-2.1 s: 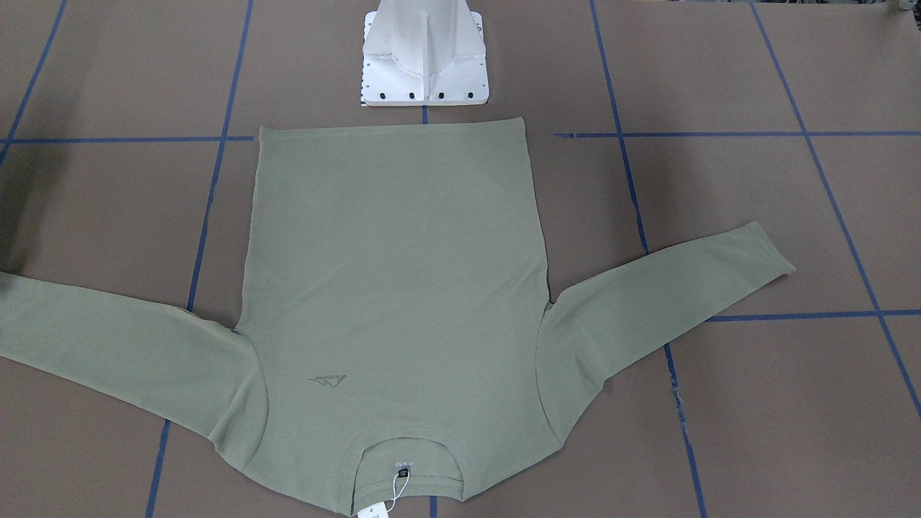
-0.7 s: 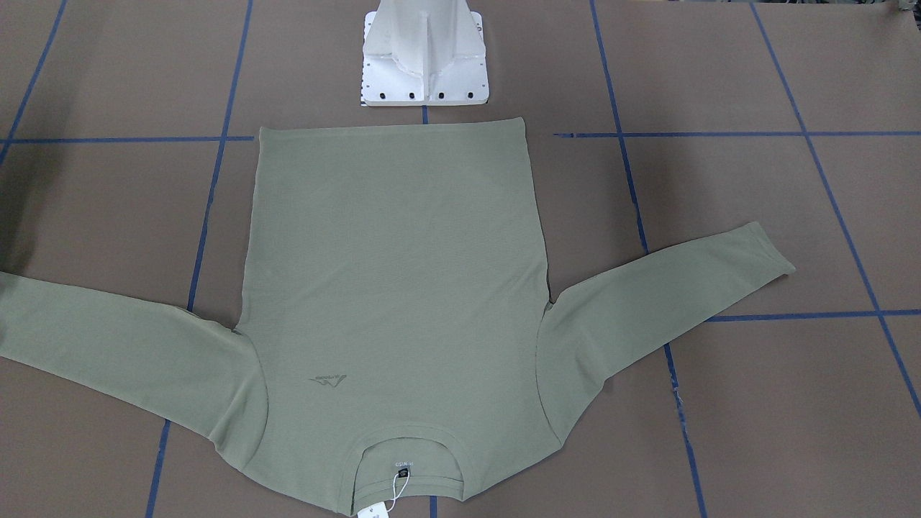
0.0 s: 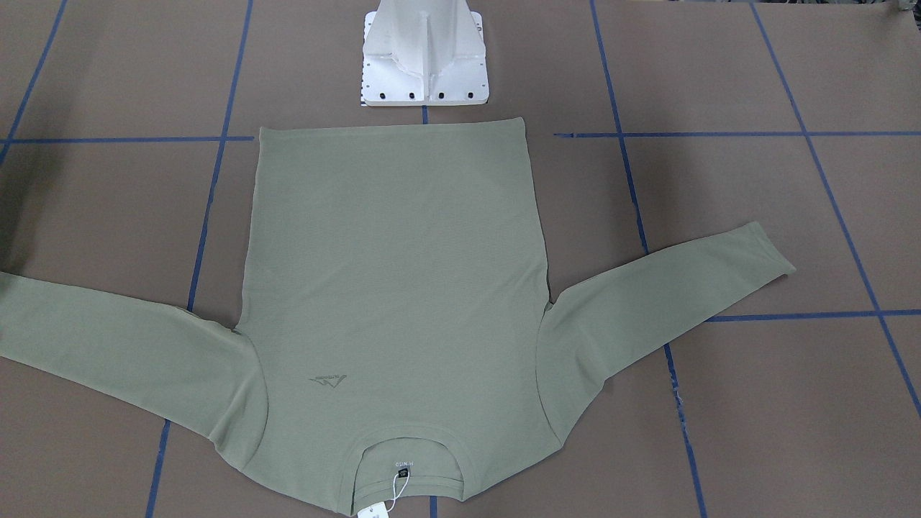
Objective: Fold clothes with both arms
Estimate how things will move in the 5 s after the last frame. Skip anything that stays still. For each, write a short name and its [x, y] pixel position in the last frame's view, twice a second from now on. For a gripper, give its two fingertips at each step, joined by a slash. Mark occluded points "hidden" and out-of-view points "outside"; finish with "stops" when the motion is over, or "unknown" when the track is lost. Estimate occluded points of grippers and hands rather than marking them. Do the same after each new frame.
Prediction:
green long-sleeve shirt: [391, 319] [391, 319] [391, 319] [391, 319] [391, 319] [391, 319] [391, 319] [391, 319] [394, 319] [406, 318] [419, 317]
robot's right gripper: outside outside outside outside outside outside outside outside outside outside [211, 322]/[210, 322]

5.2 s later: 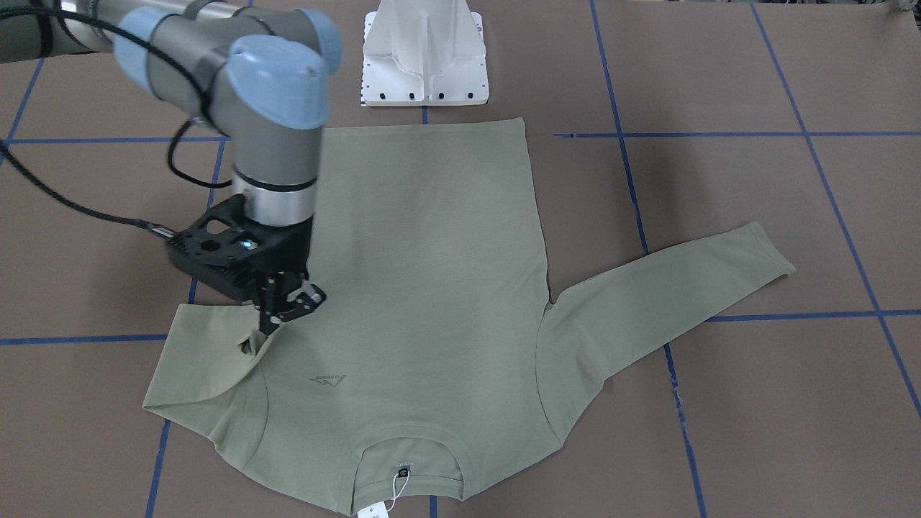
robot's left gripper: outside outside outside outside outside outside [910, 252]/[846, 228] [821, 230]/[769, 208] [789, 227]/[745, 207] [773, 235]/[736, 217] [766, 236]/[738, 222]
robot's right gripper: [273, 331]/[272, 331] [427, 343]/[426, 343] [497, 323]/[496, 322] [514, 321]/[514, 321] [559, 317]/[521, 306] [542, 343]/[473, 329] [369, 376]/[293, 376] [145, 338]/[64, 350] [107, 315]/[26, 328] stops

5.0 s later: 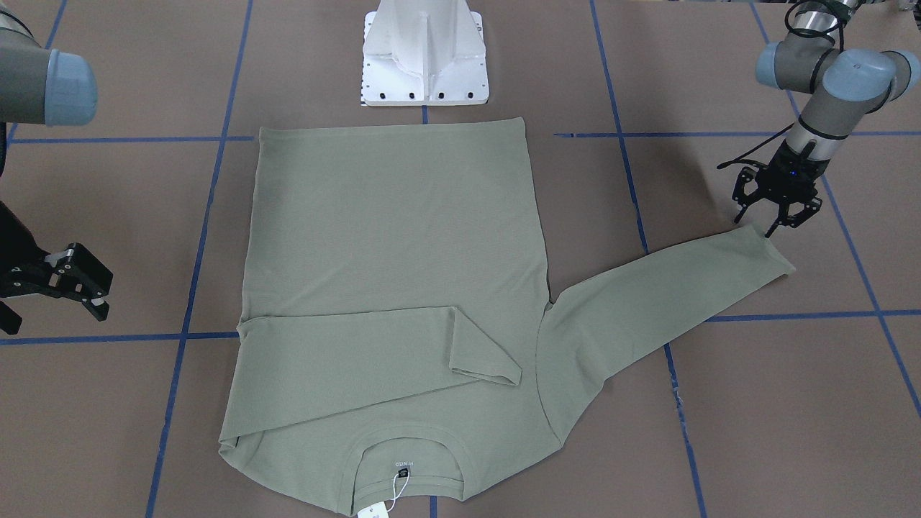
green long-sleeve shirt: [433, 315] [430, 316] [427, 316] [419, 317] [406, 318] [402, 317] stops
robot's left gripper: [766, 236]/[738, 223] [750, 230]/[749, 229] [750, 248]/[749, 248] [708, 310]/[707, 310] [545, 339]/[544, 338] [383, 329]/[382, 329] [318, 294]/[316, 293] [324, 277]/[286, 253] [406, 235]/[353, 205] [538, 168]/[485, 144] [544, 126]/[504, 111]
robot's right gripper: [103, 315]/[23, 327] [103, 315]/[22, 327] [100, 312]/[20, 324] [94, 306]/[16, 317] [88, 306]/[9, 316] [78, 308]/outside [73, 309]/outside [74, 309]/outside [116, 291]/[42, 298] [225, 198]/[170, 201] [253, 142]/[211, 143]

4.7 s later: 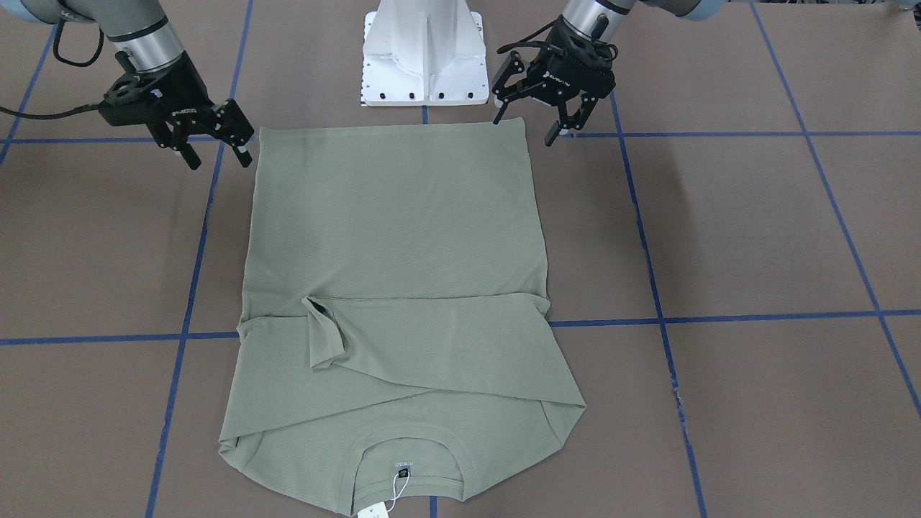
robot's left gripper: [544, 145]/[497, 125] [534, 114]/[507, 107] [525, 113]/[500, 110] [517, 118]/[498, 116] [521, 121]/[502, 119] [521, 123]/[504, 121] [527, 120]/[506, 118] [527, 124]/[507, 123] [520, 125]/[506, 124] [515, 128]/[514, 127] [516, 127]/[515, 127]
robot's right gripper: [247, 166]/[200, 168] [257, 134]/[215, 134] [259, 132]/[217, 133] [259, 133]/[217, 134] [259, 133]/[218, 133] [260, 133]/[218, 133] [260, 133]/[218, 134] [260, 133]/[219, 134] [260, 134]/[219, 134] [256, 139]/[216, 137] [261, 147]/[224, 140]

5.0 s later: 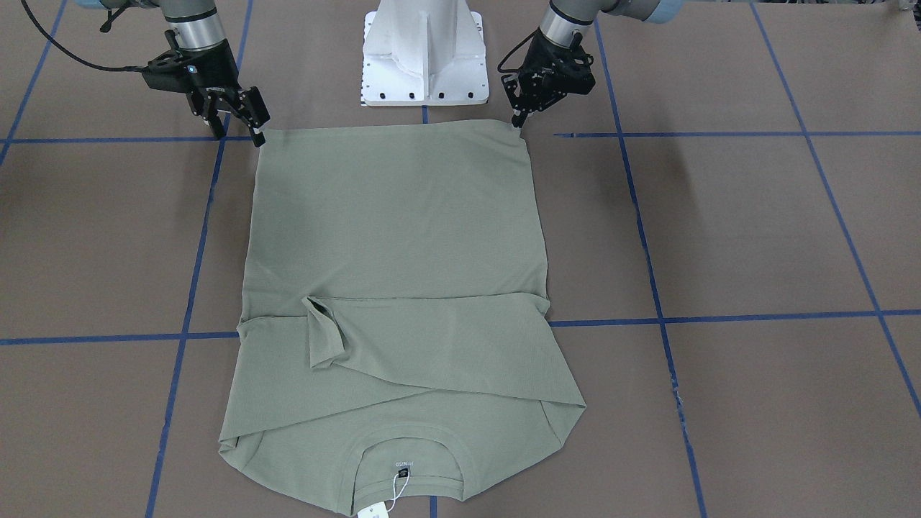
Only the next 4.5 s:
green long-sleeve shirt: [399, 317] [399, 317] [399, 317] [399, 317] [397, 292] [394, 255] [394, 254] [397, 304] [397, 319] [396, 322]
robot's left gripper: [515, 127]/[515, 127] [515, 125]/[515, 125] [515, 126]/[515, 126] [516, 126]/[515, 126] [515, 123]/[514, 123] [519, 46]/[519, 46] [509, 45]/[508, 45] [549, 193]/[549, 193] [584, 274]/[583, 274] [573, 353]/[572, 353]
robot's right gripper: [262, 147]/[226, 141] [290, 146]/[257, 142] [285, 145]/[254, 141] [281, 146]/[262, 142] [272, 134]/[270, 134] [256, 65]/[254, 65] [250, 66]/[248, 66] [258, 184]/[255, 184] [236, 279]/[233, 279] [232, 375]/[229, 374]

